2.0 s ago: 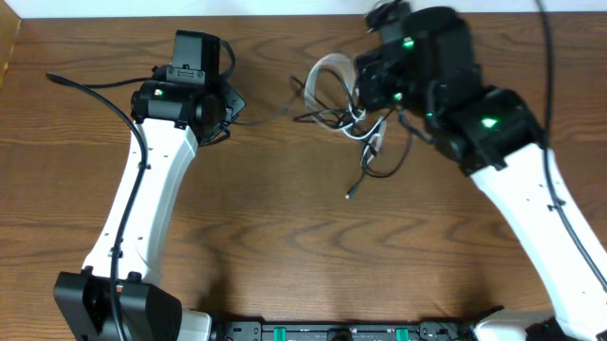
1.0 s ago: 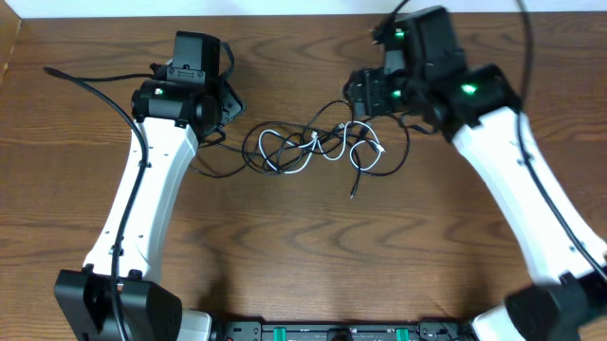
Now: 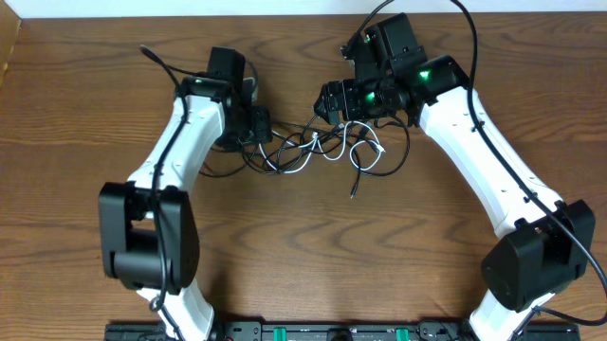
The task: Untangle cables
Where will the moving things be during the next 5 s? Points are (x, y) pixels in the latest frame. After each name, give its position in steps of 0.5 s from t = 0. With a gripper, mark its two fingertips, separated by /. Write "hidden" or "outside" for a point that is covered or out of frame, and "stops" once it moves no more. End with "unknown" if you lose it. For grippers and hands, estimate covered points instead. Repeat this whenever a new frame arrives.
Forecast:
white cable: (322, 146) (323, 146) (323, 146) (323, 146) (323, 146) (325, 146) (329, 147) (331, 143) (330, 127) (330, 113) (326, 109)
long black cable: (309, 148) (309, 148) (309, 148) (309, 148) (309, 148) (311, 148) (314, 148) (315, 146) (316, 136) (318, 127) (325, 110)
short black cable: (322, 148) (322, 148) (322, 148) (322, 148) (322, 148) (324, 148) (325, 149) (326, 148) (330, 140) (333, 133) (326, 123)
robot's left gripper: (250, 139)/(272, 136) (259, 143)/(271, 142) (260, 147)/(270, 146) (262, 146)/(266, 146) (260, 152)/(268, 151) (264, 154)/(271, 152) (274, 153)/(276, 153) (274, 130)/(275, 130) (280, 90)/(281, 90) (295, 67)/(297, 67) (285, 46)/(287, 46)
robot's right gripper: (317, 109)/(354, 105) (316, 108)/(354, 105) (317, 109)/(354, 105) (317, 109)/(354, 105) (317, 109)/(354, 105) (316, 109)/(354, 105) (316, 109)/(354, 105) (313, 111)/(352, 106) (284, 115)/(321, 106) (318, 98)/(320, 98) (375, 89)/(375, 89)

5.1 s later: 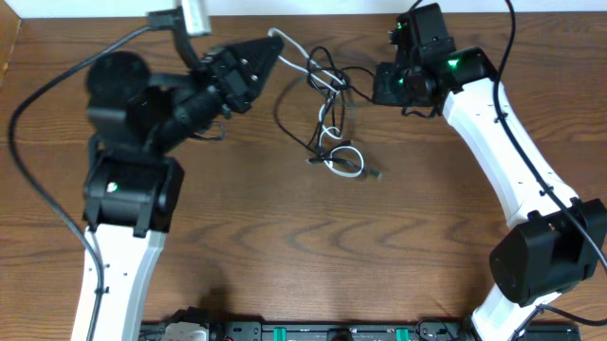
white cable: (324, 108) (275, 96) (283, 97) (290, 98) (298, 99) (290, 110) (297, 109) (299, 108) (301, 108) (301, 104) (293, 92)
long black cable: (327, 106) (341, 106) (334, 117) (326, 128) (318, 138) (311, 148) (313, 148) (317, 142) (321, 136) (327, 129) (337, 119)
short black cable: (324, 121) (305, 131) (310, 135) (316, 140) (321, 144) (314, 153) (317, 153) (320, 149) (322, 145) (326, 142) (334, 141)
robot's left gripper: (273, 36)/(274, 36) (207, 71)/(208, 70) (161, 128)/(162, 126) (225, 60)/(226, 59) (286, 27)/(287, 27) (283, 43)/(284, 42) (296, 42)/(297, 41) (301, 41)/(301, 40) (303, 43)/(304, 42) (304, 45)/(305, 44) (242, 97)/(243, 96)
robot's right gripper: (385, 90)/(385, 90) (452, 94)/(452, 94) (507, 100)/(507, 100) (431, 87)/(457, 96) (326, 101)/(356, 93) (308, 97)/(333, 90) (303, 101)/(321, 93) (309, 95)/(322, 89) (300, 94)/(315, 88) (315, 77)/(315, 77) (408, 76)/(408, 76)

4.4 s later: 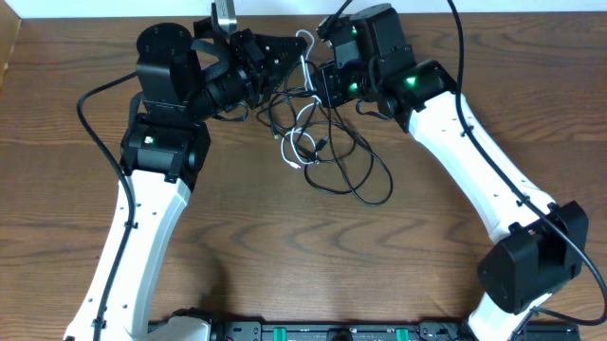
white cable: (303, 107) (295, 94) (287, 81) (280, 68) (255, 92) (275, 74) (295, 63) (303, 64) (312, 80) (307, 140) (306, 150)
long black cable: (324, 131) (335, 121) (346, 110) (357, 100) (376, 104) (373, 113) (364, 116) (361, 116) (363, 117) (365, 126) (365, 128)
short black cable: (324, 142) (333, 141) (341, 140) (349, 138) (359, 145) (357, 146) (354, 147) (351, 149) (350, 152) (343, 163) (341, 165)
robot's left gripper: (304, 44)/(304, 42) (257, 94)/(258, 93) outside outside (127, 52)/(126, 50) (197, 21)/(197, 20) outside outside (245, 45)/(245, 43) (240, 71)/(243, 67) (240, 69)/(244, 65)
robot's right gripper: (313, 78)/(313, 78) (387, 75)/(387, 75) (462, 80)/(462, 80) (504, 100)/(504, 100) (560, 114)/(561, 115) (453, 85)/(494, 97) (334, 90)/(363, 66) (308, 67)/(308, 67) (362, 10)/(362, 10) outside (366, 26)/(396, 16)

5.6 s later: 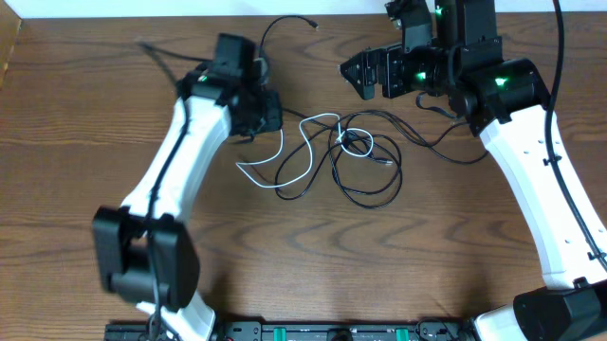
white cable: (305, 150) (306, 150) (308, 140) (310, 124) (312, 107) (324, 97) (275, 74) (249, 66) (243, 49) hidden hidden
robot's left gripper: (268, 121)/(282, 119) (288, 128)/(305, 127) (299, 130)/(315, 129) (310, 135)/(311, 135) (319, 60)/(321, 60) (319, 22)/(321, 22) (216, 1)/(218, 0) (199, 0)/outside outside outside outside
robot's right gripper: (344, 68)/(387, 57) (345, 78)/(388, 68) (345, 79)/(388, 68) (346, 81)/(388, 70) (351, 88)/(395, 80) (340, 109)/(379, 106) (370, 122)/(412, 124) (377, 116)/(419, 121) (393, 85)/(442, 88) (396, 91)/(446, 93) (397, 100)/(448, 101)

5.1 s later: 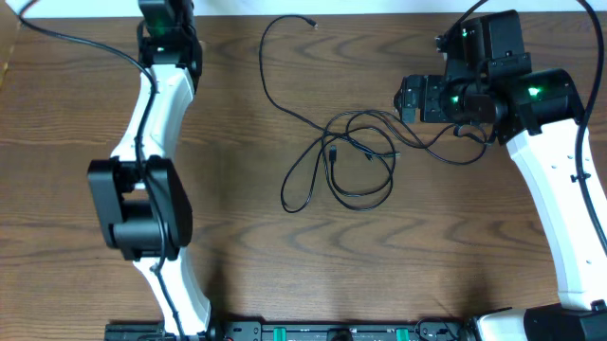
robot's left gripper: outside (47, 30)/(82, 5) (67, 35)/(105, 16) (201, 56)/(236, 49) (258, 89)/(298, 81) (255, 102)/(288, 95) (262, 105)/(280, 101) (270, 103)/(271, 103) (254, 20)/(259, 19) (257, 79)/(291, 70) (266, 117)/(296, 108)
robot's right gripper: (397, 100)/(448, 102) (392, 110)/(443, 112) (381, 116)/(432, 115) (391, 110)/(444, 109) (395, 110)/(448, 108) (394, 111)/(448, 110) (394, 111)/(448, 110) (394, 111)/(447, 110) (387, 106)/(439, 105) stops

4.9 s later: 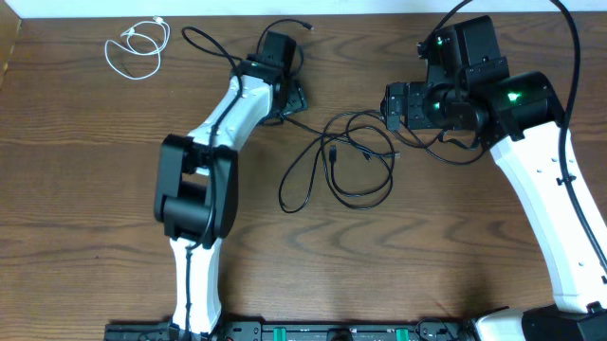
long black cable: (361, 130) (361, 130) (364, 131) (362, 131) (355, 130) (345, 130) (340, 131) (340, 131) (340, 131) (345, 127) (353, 122)
short black cable: (337, 169) (337, 169) (334, 170) (331, 172) (329, 172) (330, 172) (330, 172) (330, 172) (330, 172) (327, 171) (322, 169)
robot's left gripper: (265, 114)/(296, 104) (273, 116)/(293, 110) (281, 119)/(282, 118) (281, 95)/(282, 94) (283, 35)/(285, 34) (248, 61)/(282, 51) (241, 90)/(278, 79) (238, 105)/(263, 94) (245, 109)/(260, 102) (253, 108)/(254, 107) (274, 35)/(276, 34)
robot's right gripper: (383, 107)/(435, 106) (383, 112)/(433, 111) (382, 113)/(433, 112) (379, 103)/(429, 102) (355, 108)/(397, 107) (352, 116)/(393, 116) (354, 125)/(395, 125) (354, 126)/(395, 127) (354, 126)/(395, 127) (354, 127)/(395, 128) (353, 116)/(393, 116)

